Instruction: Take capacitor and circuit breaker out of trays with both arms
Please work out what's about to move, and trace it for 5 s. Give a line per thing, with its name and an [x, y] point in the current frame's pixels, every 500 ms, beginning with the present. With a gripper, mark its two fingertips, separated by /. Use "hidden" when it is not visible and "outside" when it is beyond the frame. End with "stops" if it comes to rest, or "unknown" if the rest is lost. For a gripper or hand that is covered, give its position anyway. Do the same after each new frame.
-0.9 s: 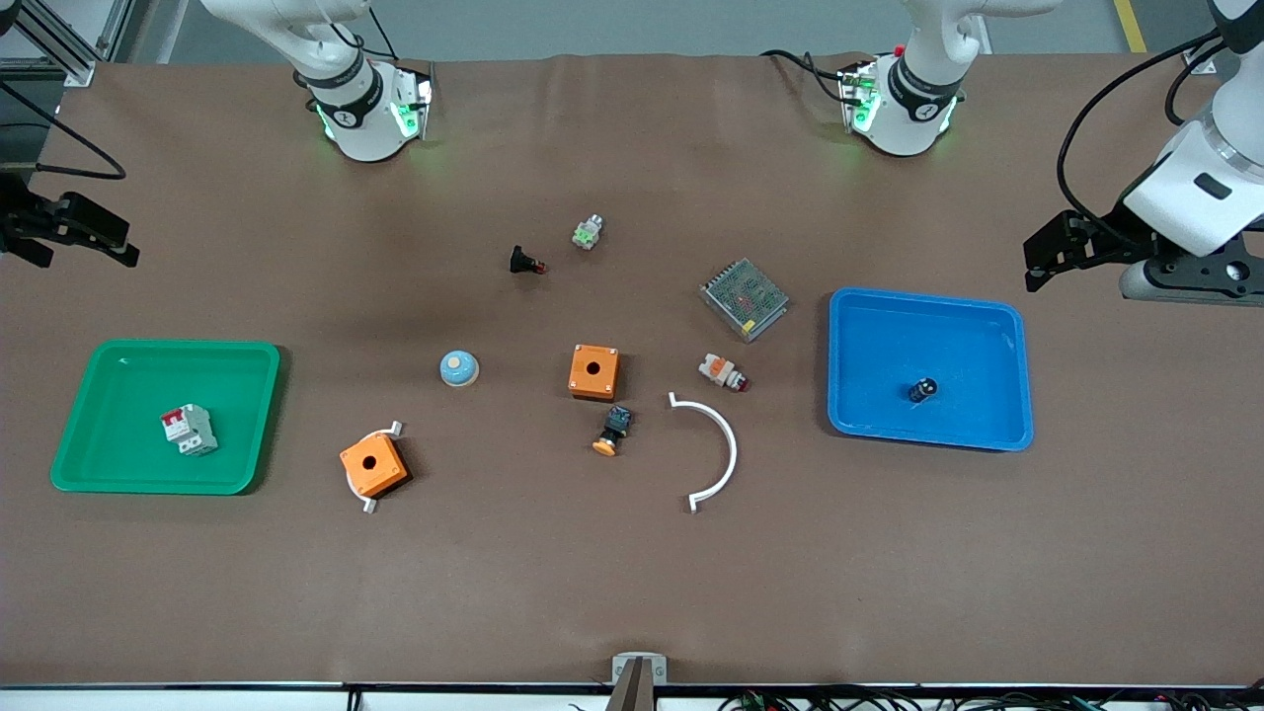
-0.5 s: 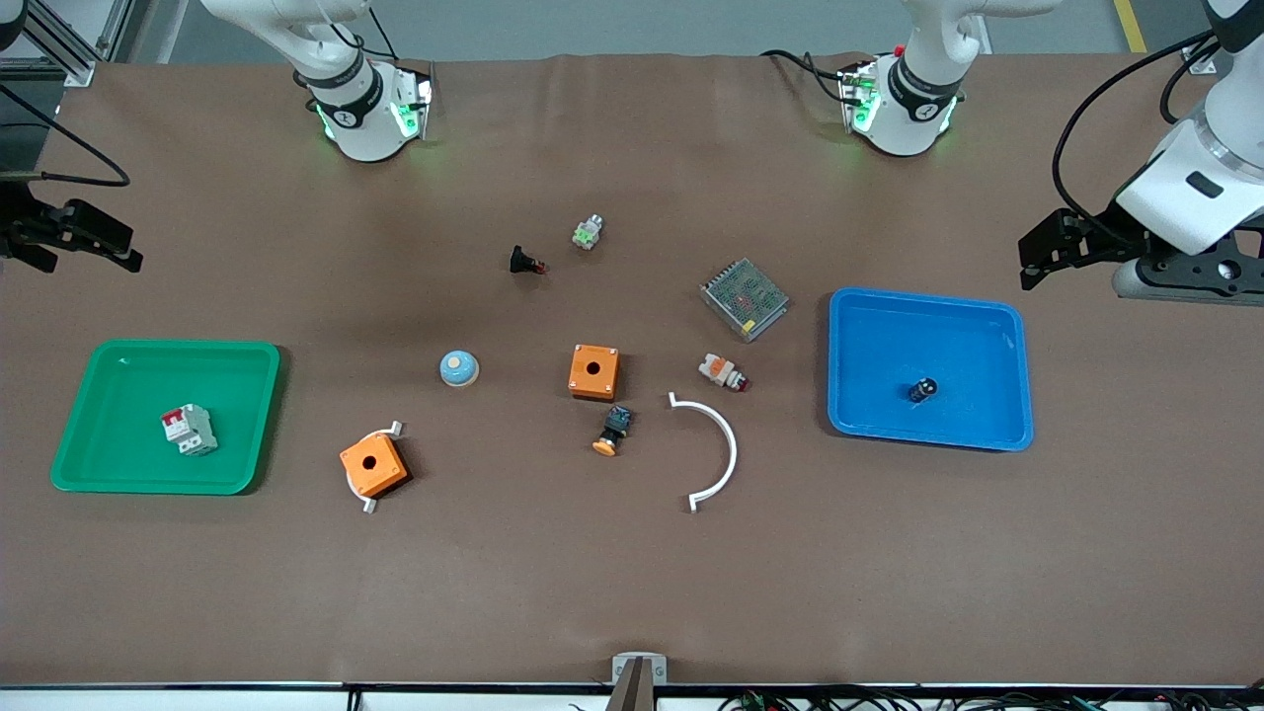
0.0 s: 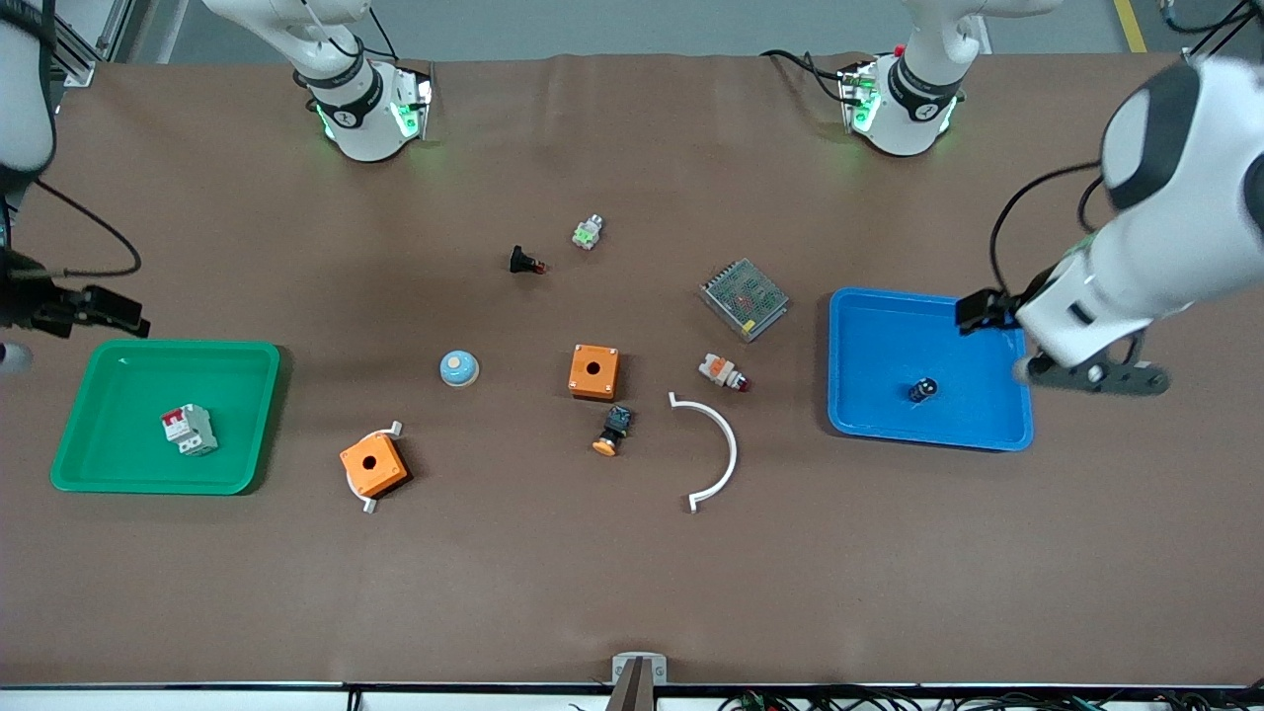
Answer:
white and red circuit breaker: [190, 429] [190, 429] [190, 429] [192, 429] [210, 426] [272, 411] [398, 396] [483, 402] [502, 409] stops
robot's left gripper: [961, 332]/[1035, 339] [920, 379]/[981, 385] [900, 383]/[954, 389] [902, 384]/[946, 389] [915, 390]/[934, 392] [895, 424]/[916, 426] [797, 445]/[818, 445] [718, 451]/[739, 450] [673, 444]/[693, 442] [662, 439]/[681, 437] [655, 451]/[690, 448]
robot's right gripper: [74, 335]/[145, 334] [98, 409]/[161, 395] [143, 432]/[196, 409] [166, 435]/[198, 419] [182, 434]/[203, 422] [255, 414]/[279, 407] [383, 394]/[408, 394] [478, 397]/[501, 400] [488, 402]/[513, 407] [452, 394]/[506, 406] [309, 336]/[371, 354]

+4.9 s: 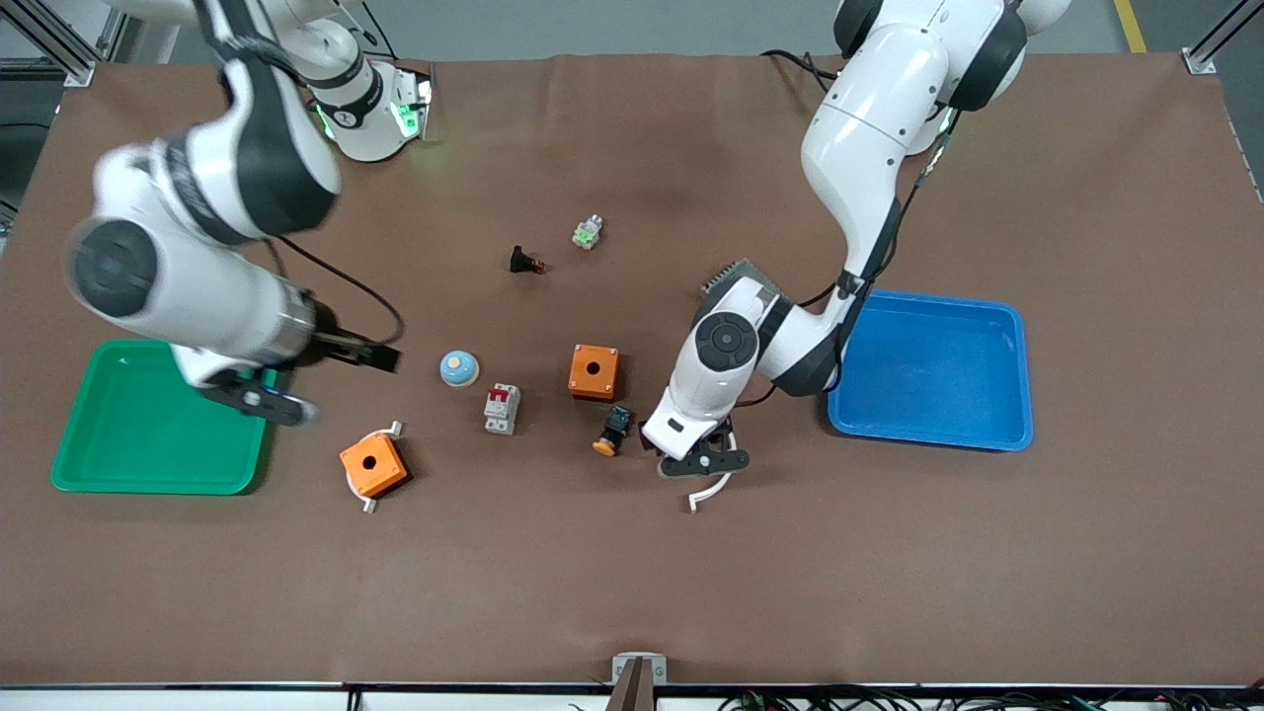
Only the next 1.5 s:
robot's left gripper: [658, 451]/[688, 448] [666, 469]/[722, 461] [819, 454]/[883, 440] [969, 389]/[1040, 386]
robot's right gripper: [335, 344]/[395, 362] [150, 298]/[219, 311] [62, 261]/[136, 265] [60, 251]/[136, 252]

